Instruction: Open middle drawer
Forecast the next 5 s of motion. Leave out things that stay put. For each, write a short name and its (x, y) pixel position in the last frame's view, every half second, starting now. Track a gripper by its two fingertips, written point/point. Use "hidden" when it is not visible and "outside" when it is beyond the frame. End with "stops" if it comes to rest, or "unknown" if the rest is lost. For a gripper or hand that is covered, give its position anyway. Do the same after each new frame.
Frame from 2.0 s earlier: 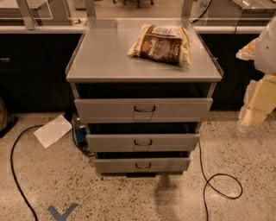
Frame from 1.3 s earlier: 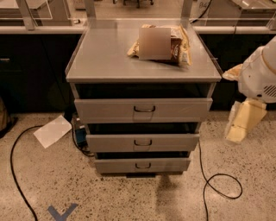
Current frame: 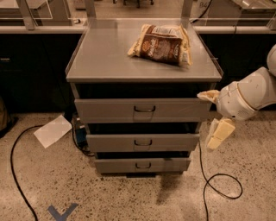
robot gripper: (198, 95)/(209, 150) (191, 100)/(200, 153) (187, 107)/(194, 159) (184, 116)/(191, 166) (180, 122)/(186, 172) (175, 125)/(180, 171) (173, 127)/(176, 172) (171, 129)/(172, 172) (166, 134)/(168, 175) (162, 138)/(164, 176) (159, 137)/(161, 174)

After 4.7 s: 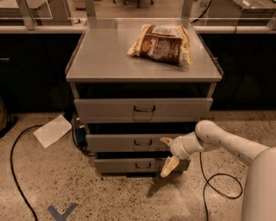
gray drawer with black handle: (143, 139) (143, 139) (143, 139) (143, 139) (143, 139) (143, 139) (143, 139) (143, 141) (143, 145) (143, 150) (143, 152)
robot gripper: (160, 139)/(163, 176) (158, 136)/(161, 173) (157, 134)/(159, 169) (156, 132)/(158, 167) (155, 131)/(157, 166) (155, 131)/(157, 166) (155, 130)/(157, 165) (154, 134)/(156, 168) (153, 139)/(157, 173) (153, 146)/(159, 179) (154, 151)/(163, 186)

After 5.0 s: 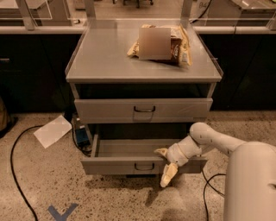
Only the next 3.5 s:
gray drawer with black handle: (143, 152) (143, 154) (144, 156) (144, 159) (144, 160) (144, 160) (144, 165) (144, 165)
robot gripper: (154, 151)/(163, 186) (153, 156)/(165, 191) (152, 161)/(167, 195) (151, 167)/(169, 200) (151, 168)/(170, 202) (149, 170)/(169, 204) (147, 177)/(170, 211) (147, 178)/(171, 213)

